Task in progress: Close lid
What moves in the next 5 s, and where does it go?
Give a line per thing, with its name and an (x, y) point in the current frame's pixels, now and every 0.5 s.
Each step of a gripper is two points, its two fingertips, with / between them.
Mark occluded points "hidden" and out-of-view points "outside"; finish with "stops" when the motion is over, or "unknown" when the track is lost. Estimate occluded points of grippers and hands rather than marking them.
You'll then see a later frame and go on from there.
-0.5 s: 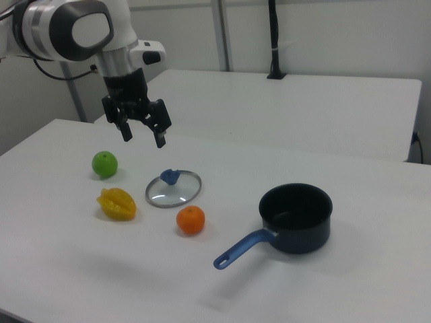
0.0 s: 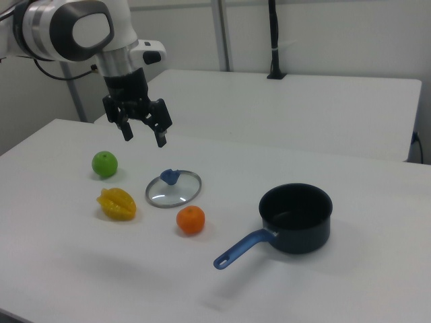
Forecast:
glass lid with blue knob: (174, 188) (174, 188) (174, 188) (174, 188) (174, 188) (174, 188) (180, 185) (202, 174) (232, 171) (272, 182) (280, 188)
gripper: (162, 145)/(132, 139) (169, 137)/(141, 132) (171, 156)/(146, 150) (178, 174)/(153, 169) (181, 180)/(156, 175) (180, 179)/(161, 175) (180, 179)/(163, 175) (193, 166)/(177, 161) (236, 157)/(218, 151) (283, 173)/(264, 165) (294, 191)/(276, 180)

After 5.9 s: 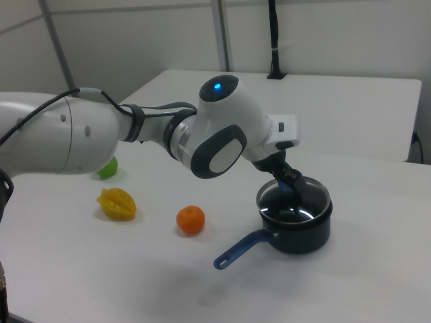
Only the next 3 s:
gripper: (300, 191)/(282, 179) (300, 192)/(282, 180) (300, 193)/(282, 181) (303, 196)/(285, 184) (304, 197)/(283, 184) (301, 185)/(275, 169) (236, 146)/(208, 141)

